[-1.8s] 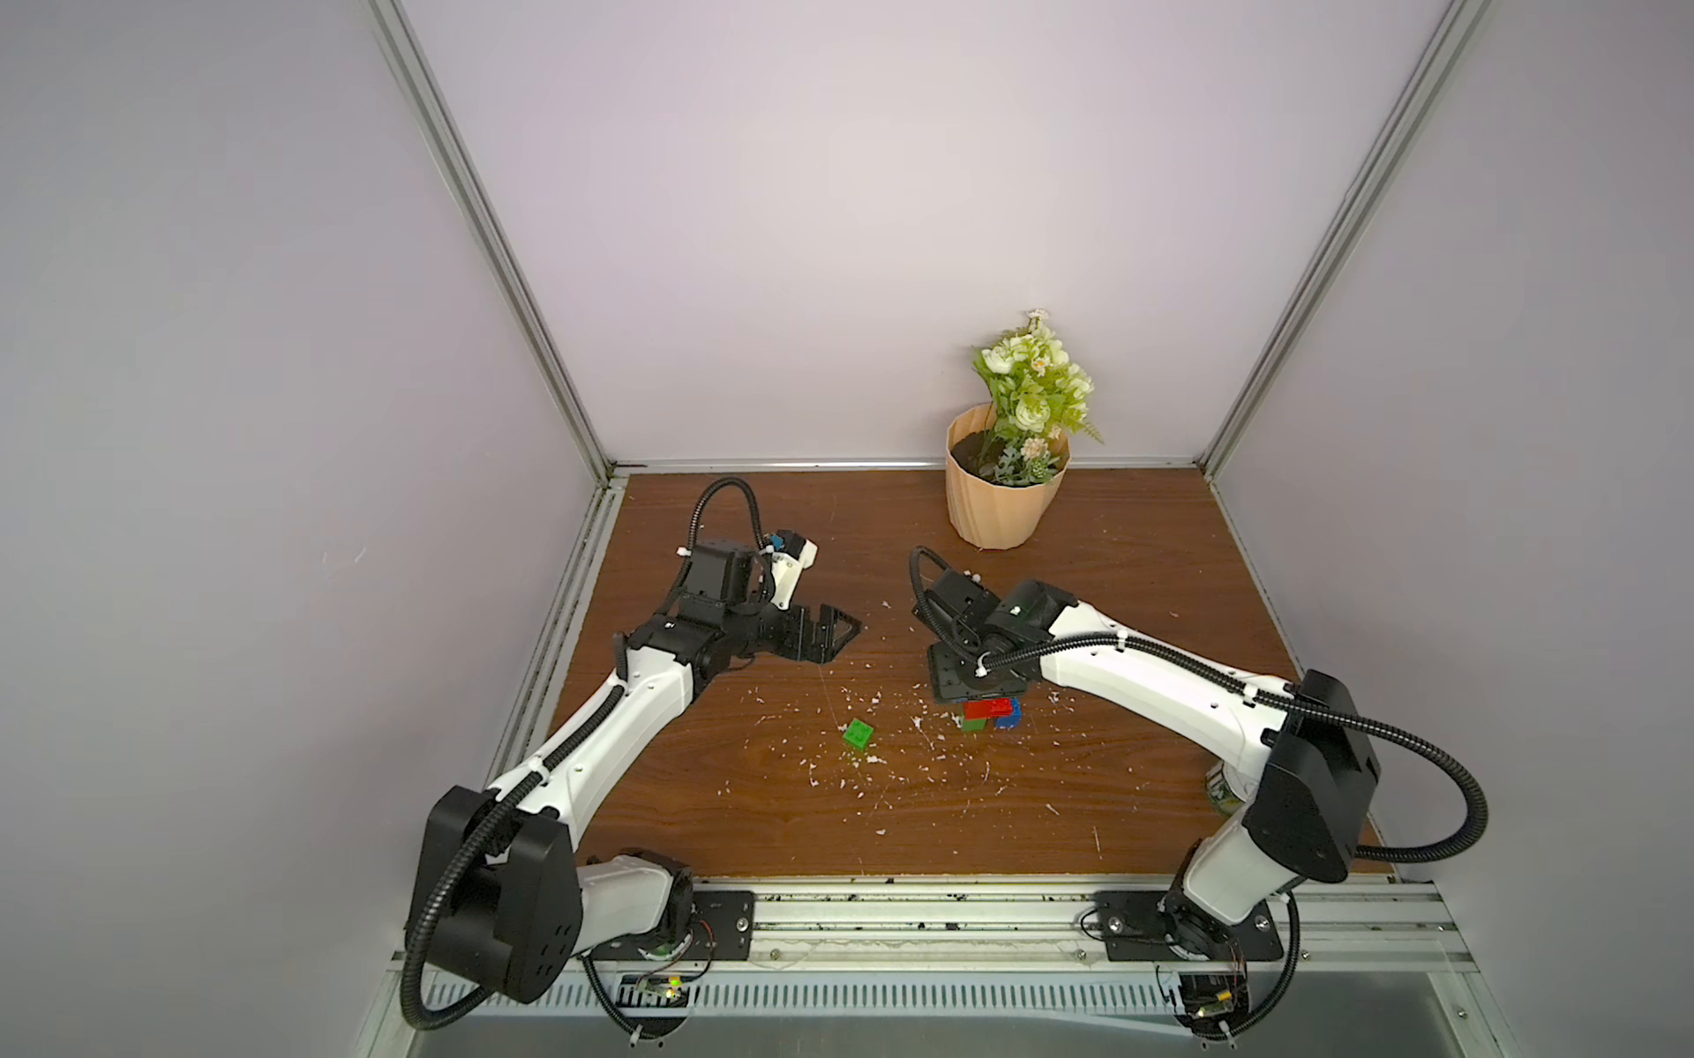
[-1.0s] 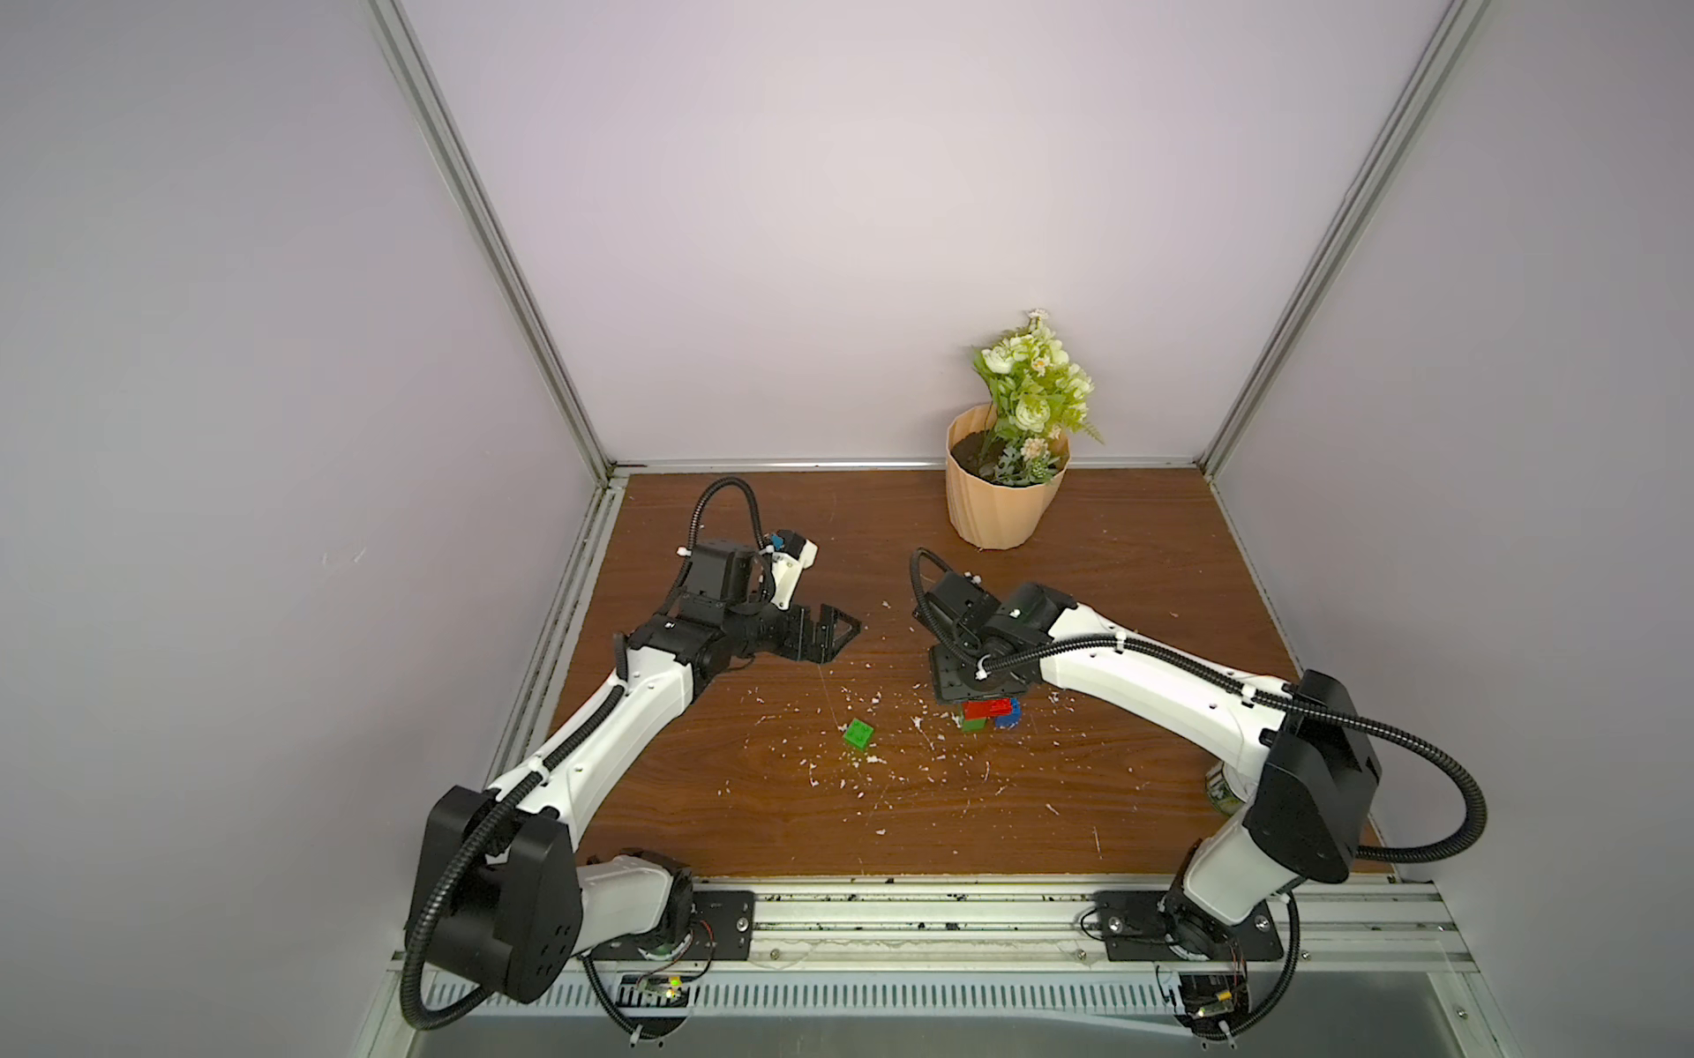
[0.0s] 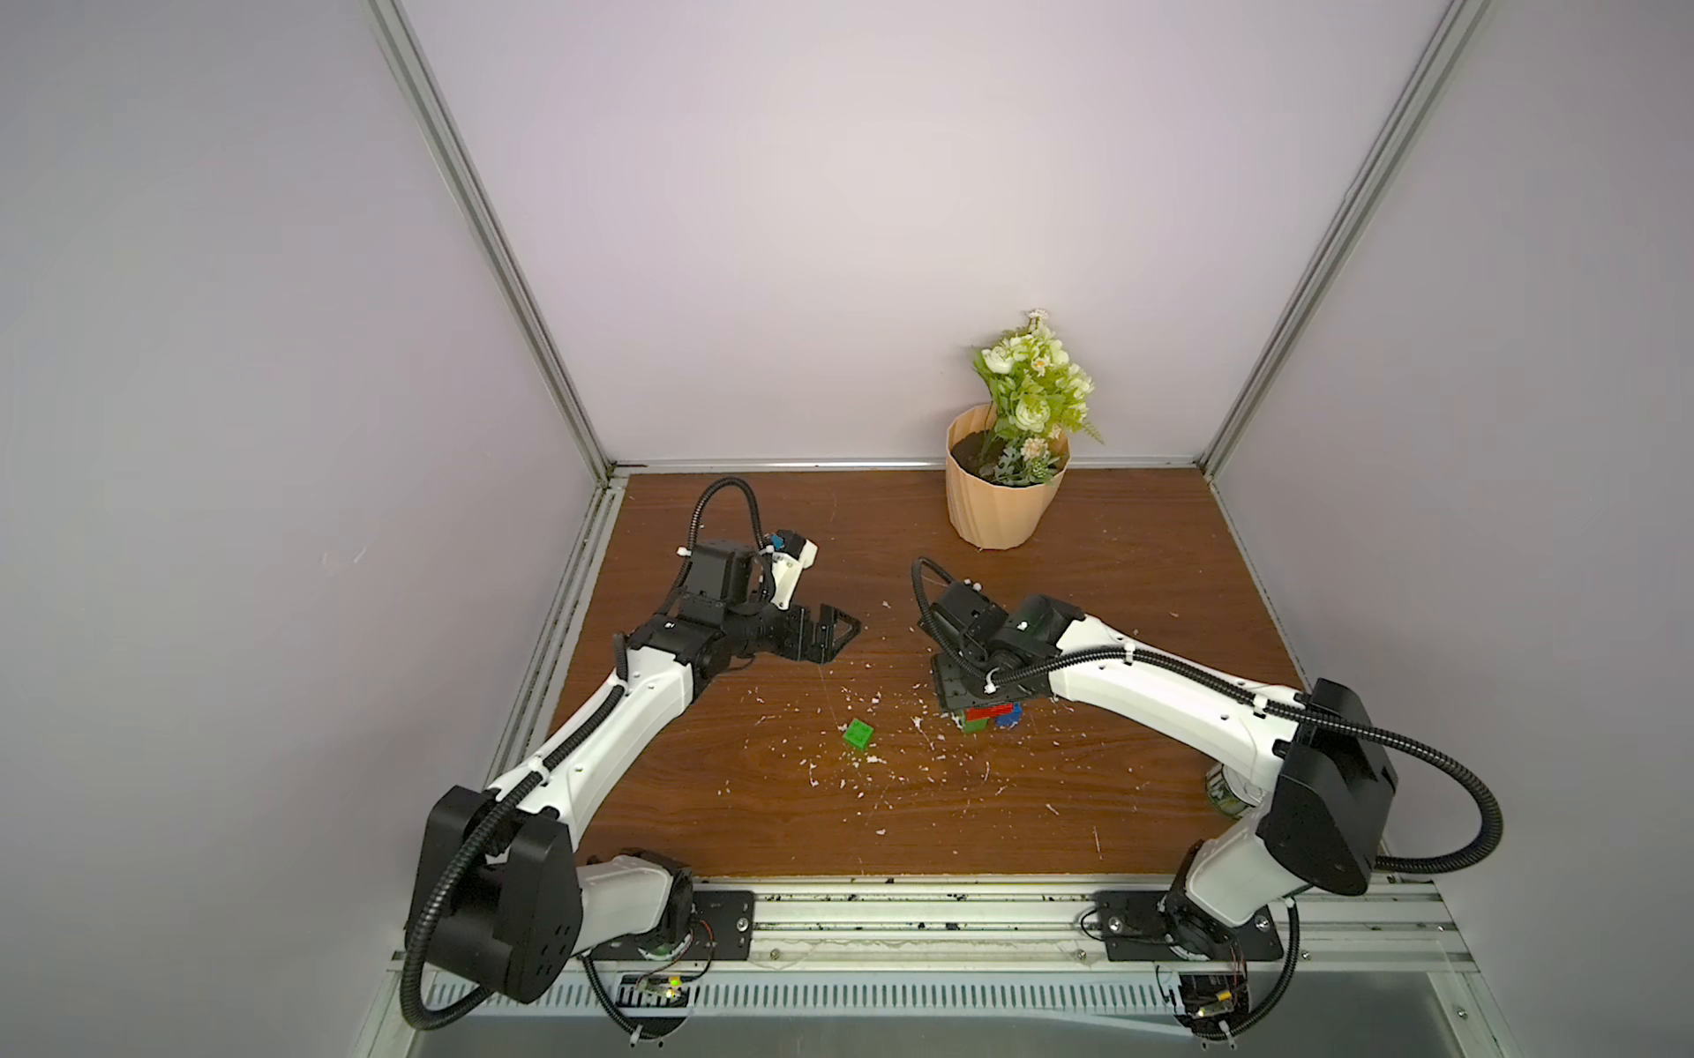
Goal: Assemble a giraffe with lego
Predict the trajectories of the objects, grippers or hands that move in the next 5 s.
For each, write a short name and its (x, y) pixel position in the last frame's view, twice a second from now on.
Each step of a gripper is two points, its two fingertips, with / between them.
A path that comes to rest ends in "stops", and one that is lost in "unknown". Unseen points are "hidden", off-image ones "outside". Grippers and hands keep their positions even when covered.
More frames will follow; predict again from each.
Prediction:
robot's right gripper: (947, 689)/(991, 683) (946, 686)/(992, 679) (925, 660)/(981, 647) (869, 715)/(910, 683) (852, 754)/(879, 722) (848, 755)/(870, 726) (845, 745)/(866, 717) (846, 742)/(864, 718) (849, 738)/(861, 721) (865, 733)/(878, 717) (880, 646)/(900, 635)

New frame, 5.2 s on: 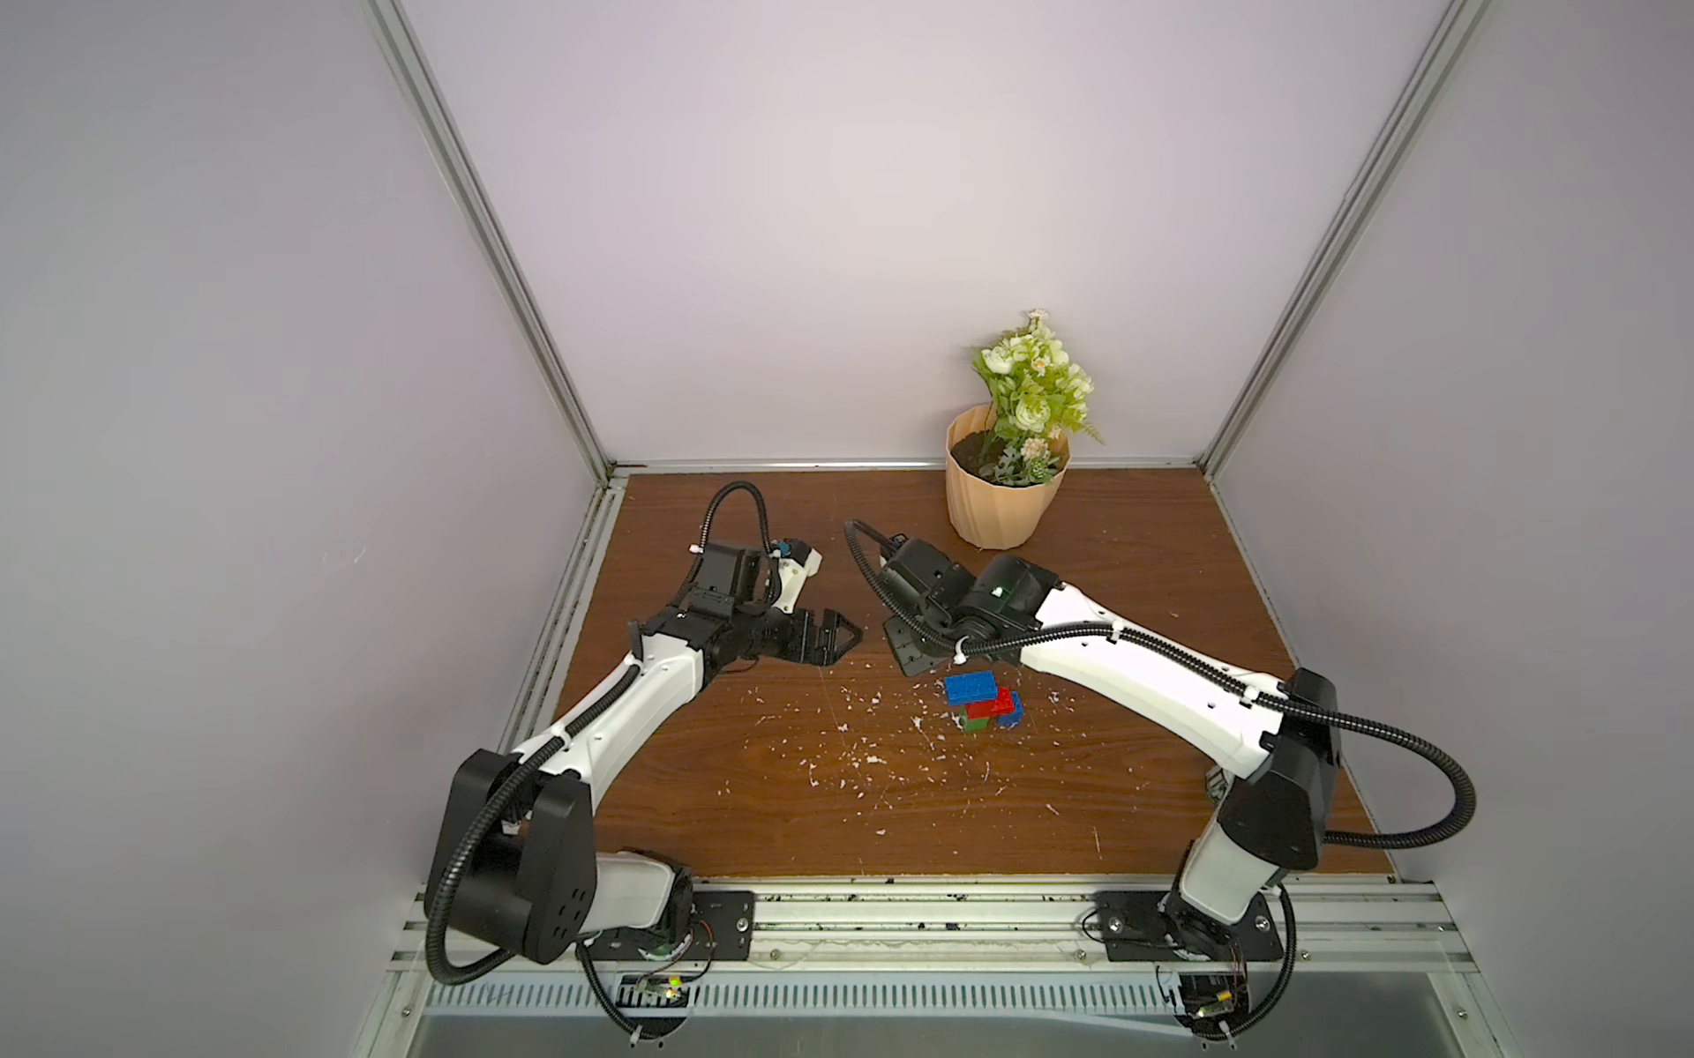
robot's right gripper: (907, 637)/(927, 629) (967, 649)/(988, 645) (975, 672)/(996, 669) (973, 675)/(994, 672) (975, 676)/(996, 674) (976, 677)/(996, 675) (976, 677)/(996, 674) (963, 664)/(1014, 658) (984, 710)/(1031, 698) (982, 737)/(1022, 720) (968, 722)/(1009, 707)

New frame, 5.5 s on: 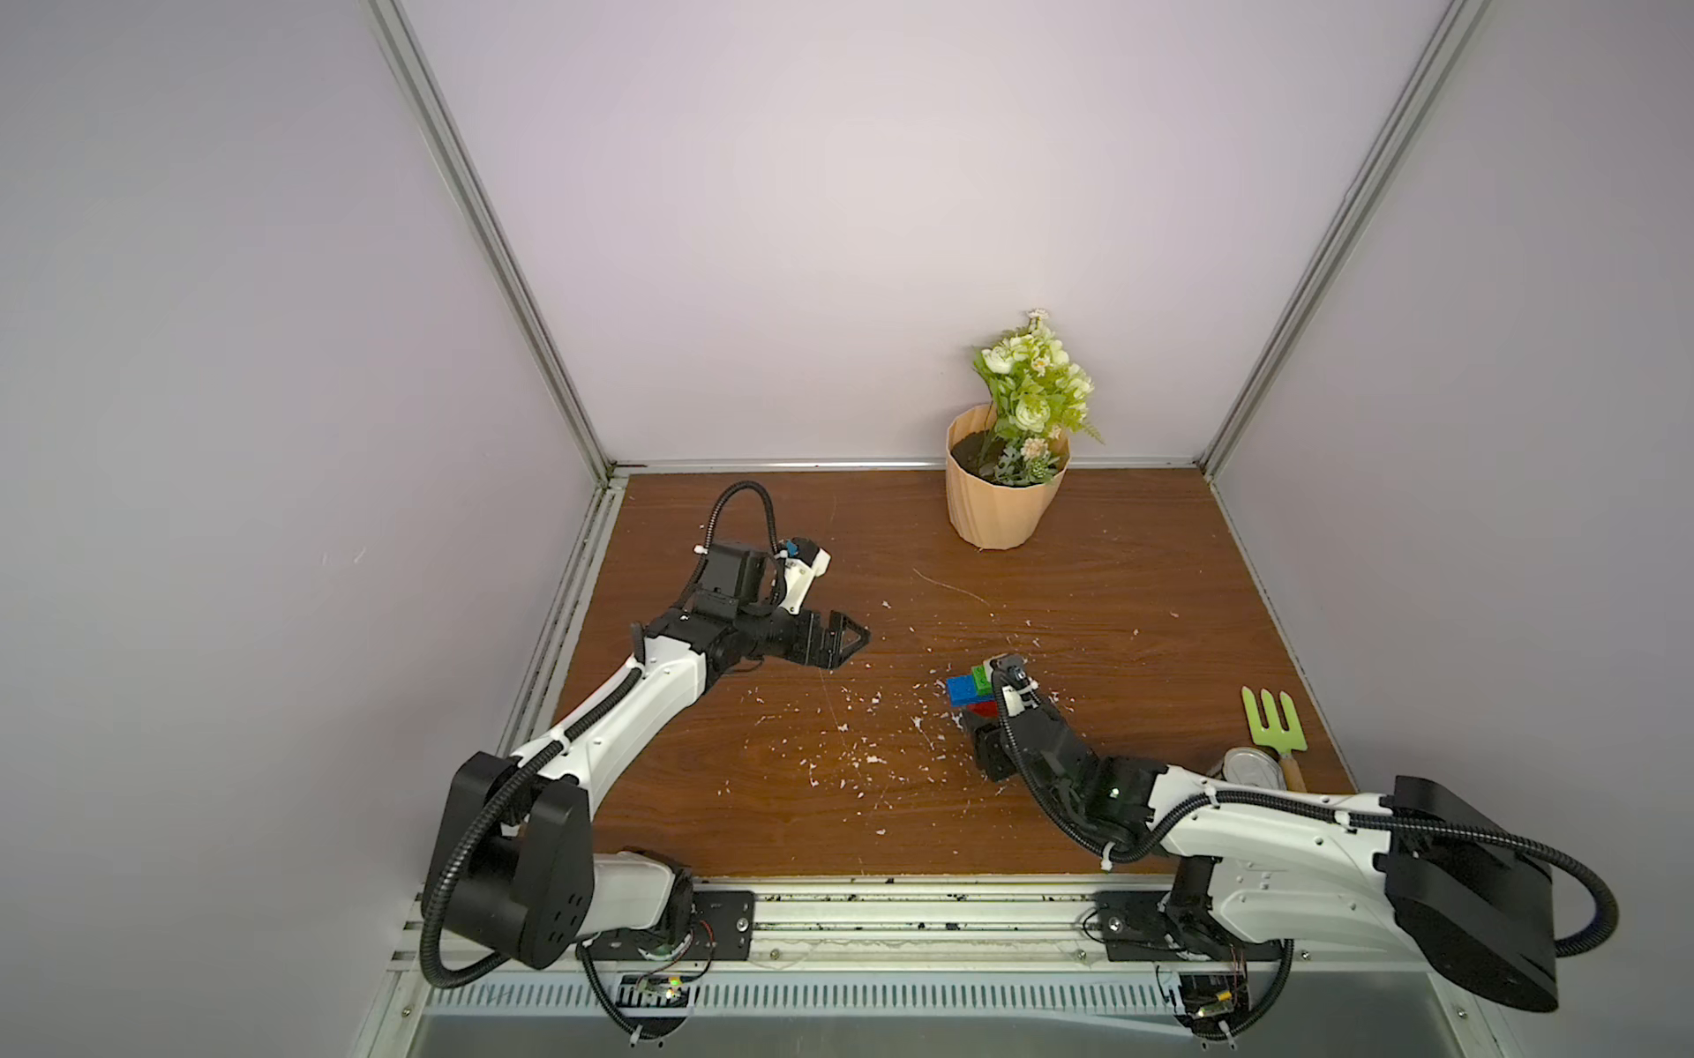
small green lego brick: (985, 677) (987, 673) hidden hidden hidden hidden hidden hidden hidden (948, 656) (948, 656)
long blue lego brick: (971, 688) (973, 684) (959, 660) (934, 623) (936, 619) (943, 639) (937, 657) (939, 662) stops
red lego body with green and blue legs: (990, 712) (990, 710) (980, 691) (964, 662) (969, 665) (973, 688) (964, 704) stops
robot's left gripper: (829, 629)/(872, 640) (829, 629)/(872, 640) (829, 629)/(872, 640) (827, 632)/(871, 643) (823, 637)/(869, 648) (824, 639)/(869, 649) (824, 639)/(869, 649) (824, 639)/(869, 649) (824, 639)/(869, 649) (824, 639)/(869, 649) (796, 619)/(848, 630)
robot's right gripper: (964, 714)/(1004, 700) (970, 703)/(995, 694) (967, 688)/(987, 681) (931, 637)/(954, 631) (953, 621)/(975, 619) (946, 660)/(968, 661) (942, 675)/(962, 678) (943, 684)/(963, 686) (943, 687)/(964, 690) (931, 675)/(965, 679) (939, 612)/(995, 610)

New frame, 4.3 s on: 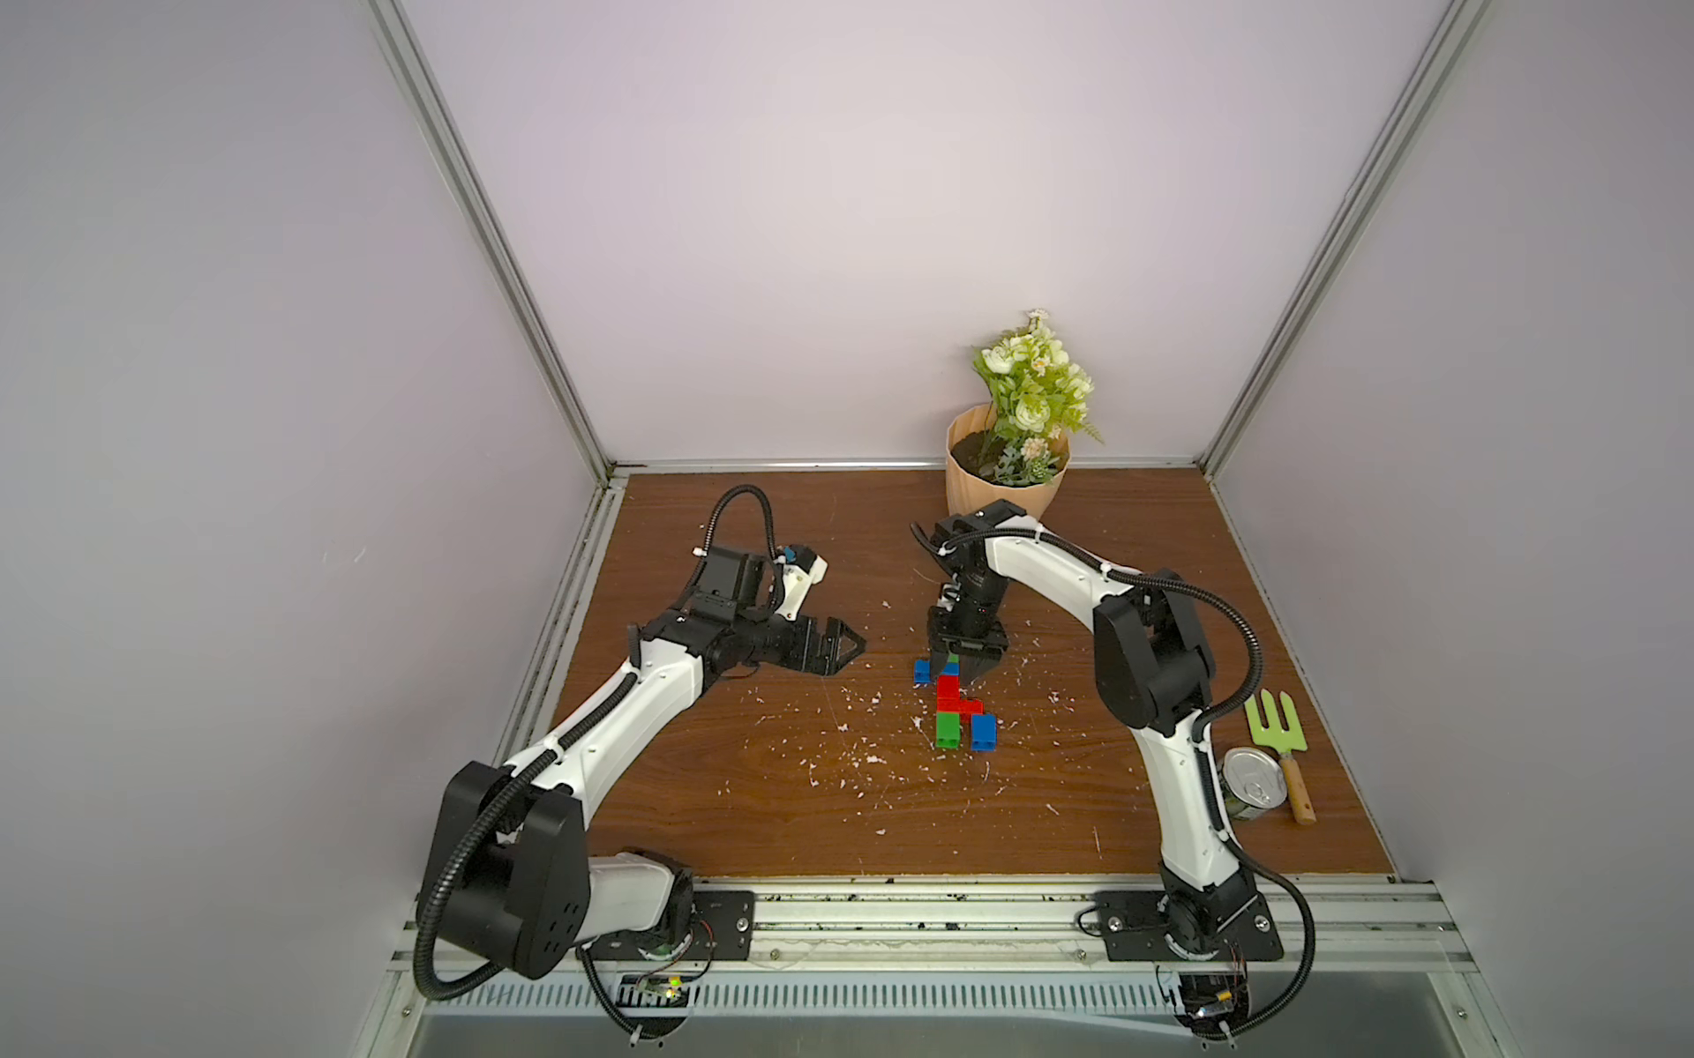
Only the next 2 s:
robot's left gripper: (824, 639)/(869, 649) (817, 633)/(864, 644) (742, 598)/(801, 604) (702, 621)/(762, 631) (678, 619)/(740, 622)
robot's right gripper: (934, 679)/(964, 683) (925, 637)/(965, 639) (987, 623)/(1048, 614) (1102, 591)/(1168, 598) (1118, 605)/(1185, 611)

